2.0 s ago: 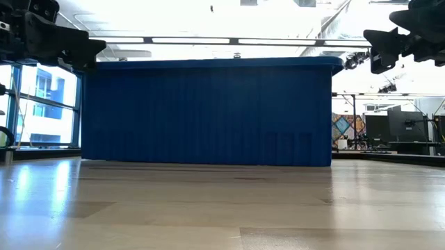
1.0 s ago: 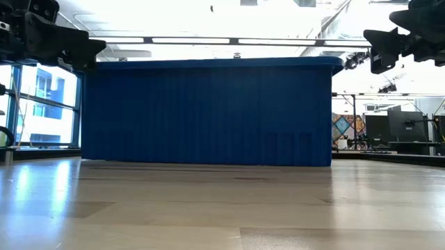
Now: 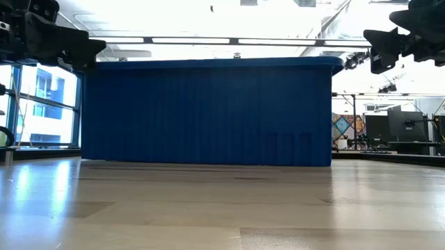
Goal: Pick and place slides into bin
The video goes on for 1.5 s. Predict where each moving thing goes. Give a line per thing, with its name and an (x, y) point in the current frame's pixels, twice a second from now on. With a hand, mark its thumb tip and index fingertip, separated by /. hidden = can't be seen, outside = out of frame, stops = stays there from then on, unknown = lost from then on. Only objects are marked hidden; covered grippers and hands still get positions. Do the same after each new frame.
human hand: outside outside (398, 149)/(397, 153) (351, 146)/(350, 150)

